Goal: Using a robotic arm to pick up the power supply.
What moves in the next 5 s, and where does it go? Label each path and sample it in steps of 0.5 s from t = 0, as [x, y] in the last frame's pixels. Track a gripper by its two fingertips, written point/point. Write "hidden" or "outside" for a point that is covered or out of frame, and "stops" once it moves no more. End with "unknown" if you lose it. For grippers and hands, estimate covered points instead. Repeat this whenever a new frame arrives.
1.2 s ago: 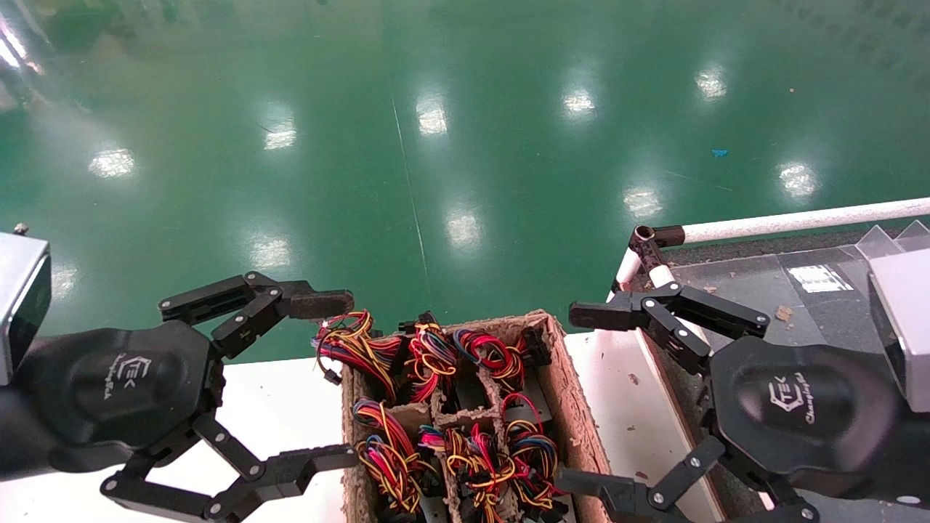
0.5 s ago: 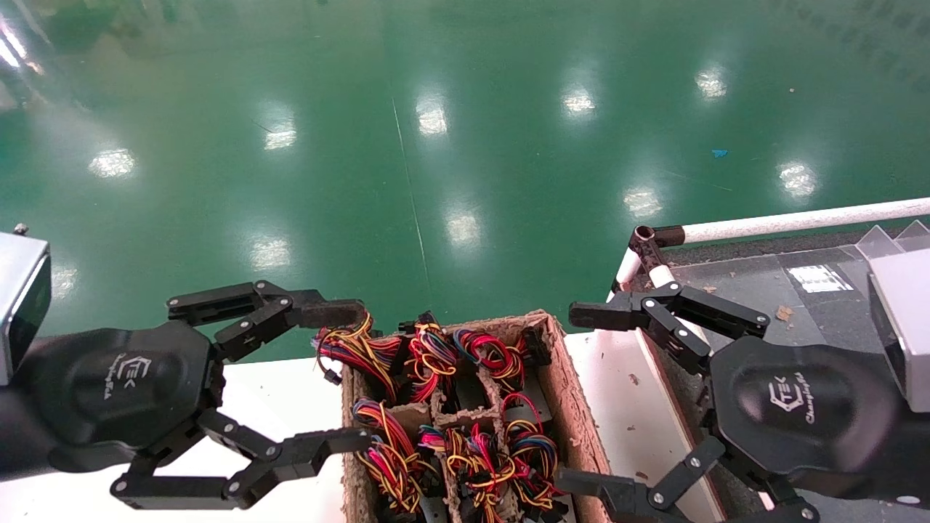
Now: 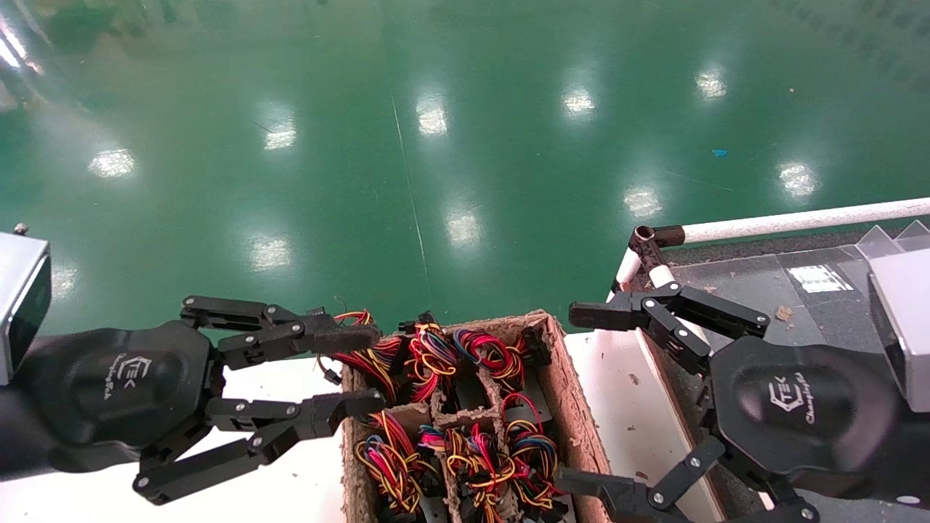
gray power supply with colored cables: [533, 485] [533, 485] [533, 485] [533, 485] [533, 485] [533, 485] [536, 486] [559, 413] [587, 321] [628, 280] [676, 272]
robot's left gripper: [378, 411]/[374, 329] [384, 380]/[382, 355] [384, 373]/[383, 362] [383, 390]/[380, 347] [373, 426]/[368, 319] [360, 452]/[355, 303] stops
robot's right gripper: [589, 483]/[591, 354] [586, 486]/[589, 361] [572, 506]/[576, 405] [566, 511]/[565, 425] [546, 491]/[545, 418] [538, 476]/[537, 427] [534, 450]/[534, 433] [539, 386]/[539, 378] [608, 264]/[610, 254] [761, 144]/[766, 135] [816, 185]/[821, 178]

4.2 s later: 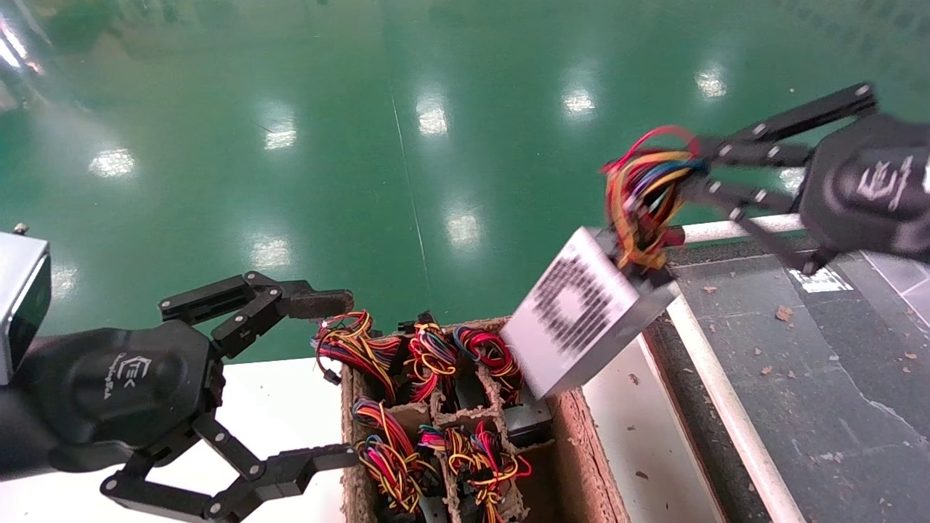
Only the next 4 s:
gray power supply with colored cables: [599, 285] [647, 277] [695, 269] [731, 260] [715, 247] [705, 240] stops
robot's right gripper: [668, 195]/[671, 186] [805, 149]/[810, 141] [802, 201]/[807, 194] [759, 189]/[763, 183] [732, 174]/[735, 168] [724, 183]/[729, 175] [730, 197]/[746, 172] [728, 172]/[769, 121] [668, 240]/[708, 176]

